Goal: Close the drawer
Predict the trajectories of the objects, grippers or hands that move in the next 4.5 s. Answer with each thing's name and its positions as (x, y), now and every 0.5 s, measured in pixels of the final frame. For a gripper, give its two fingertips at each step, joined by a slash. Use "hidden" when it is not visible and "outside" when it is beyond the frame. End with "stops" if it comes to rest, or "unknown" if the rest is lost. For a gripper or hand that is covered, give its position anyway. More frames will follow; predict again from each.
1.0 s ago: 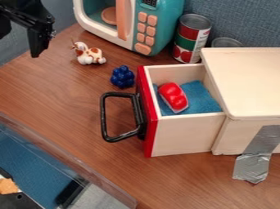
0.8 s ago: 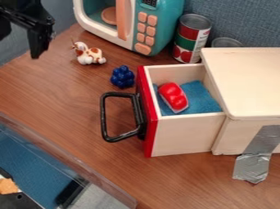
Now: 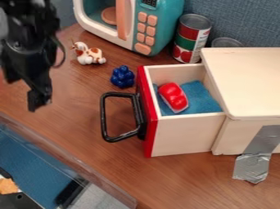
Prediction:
wooden drawer with red front: (176, 110) (176, 110) (176, 110) (189, 109) (202, 108) (216, 107) (234, 106) (241, 105) stops
red toy sushi: (173, 97) (173, 97) (173, 97) (186, 96) (199, 95) (209, 95) hidden hidden hidden hidden
blue cloth: (187, 99) (187, 99) (187, 99) (200, 99) (213, 98) (224, 97) hidden hidden hidden hidden
black robot gripper: (33, 111)/(10, 82) (52, 122)/(37, 94) (60, 132)/(50, 106) (85, 132)/(75, 107) (110, 132)/(99, 108) (134, 130)/(122, 107) (151, 118)/(139, 98) (152, 112)/(138, 92) (124, 99)/(106, 78) (66, 79)/(46, 55)

